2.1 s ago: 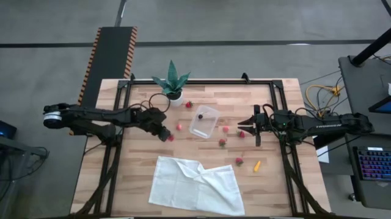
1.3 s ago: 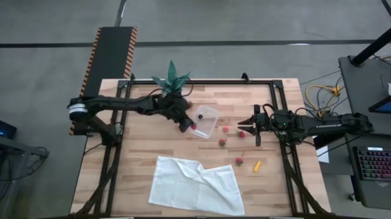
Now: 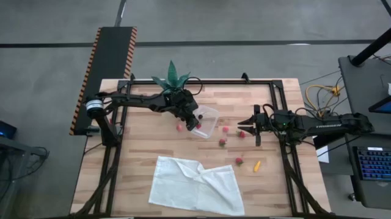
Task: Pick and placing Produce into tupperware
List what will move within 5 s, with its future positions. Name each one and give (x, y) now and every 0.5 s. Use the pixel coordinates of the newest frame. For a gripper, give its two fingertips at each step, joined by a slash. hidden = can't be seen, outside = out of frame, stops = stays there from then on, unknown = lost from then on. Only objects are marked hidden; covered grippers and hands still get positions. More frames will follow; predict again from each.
robot's left gripper: (198, 122)/(198, 122) (199, 120)/(199, 120) (199, 120)/(199, 120) (199, 121)/(199, 122) (203, 116)/(204, 118) (186, 107)/(187, 110) (168, 114)/(168, 117) (167, 114)/(167, 117) (170, 116)/(170, 119) stops

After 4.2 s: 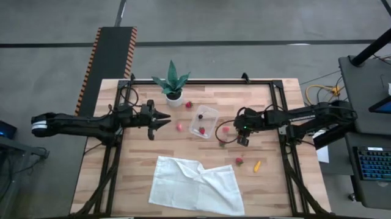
robot's right gripper: (237, 130)/(237, 127) (237, 133)/(238, 128) (236, 133)/(237, 129) (237, 133)/(238, 128) (238, 133)/(239, 129) (239, 135)/(240, 131) stops

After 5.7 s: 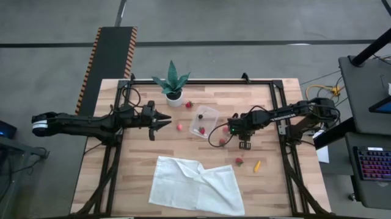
robot's right gripper: (241, 137)/(241, 135) (241, 136)/(241, 135) (234, 132)/(234, 132) (217, 123)/(217, 123) (204, 119)/(204, 119) (202, 120)/(202, 120) (203, 121)/(203, 117) (221, 119)/(221, 114) (228, 125)/(229, 121) (227, 134)/(229, 126) (226, 136)/(228, 128)

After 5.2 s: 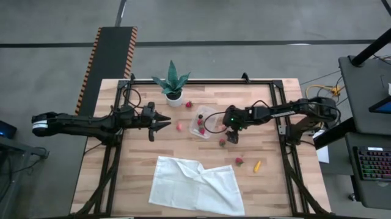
robot's right gripper: (225, 134)/(227, 125) (223, 132)/(225, 123) (223, 132)/(225, 123) (223, 131)/(224, 123) (223, 132)/(224, 124) (221, 134)/(223, 126) (222, 133)/(224, 126) (222, 133)/(223, 127) (223, 131)/(223, 128) (219, 128)/(220, 125) (211, 122)/(212, 118)

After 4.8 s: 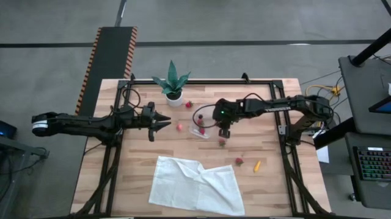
robot's right gripper: (217, 125)/(217, 122) (207, 122)/(207, 119) (206, 124)/(207, 120) (206, 124)/(207, 119) (217, 127)/(217, 121) (228, 137)/(229, 132) (228, 141)/(230, 138) (225, 144)/(226, 142) (224, 148)/(228, 142) (223, 146)/(228, 140) (222, 145)/(227, 140)

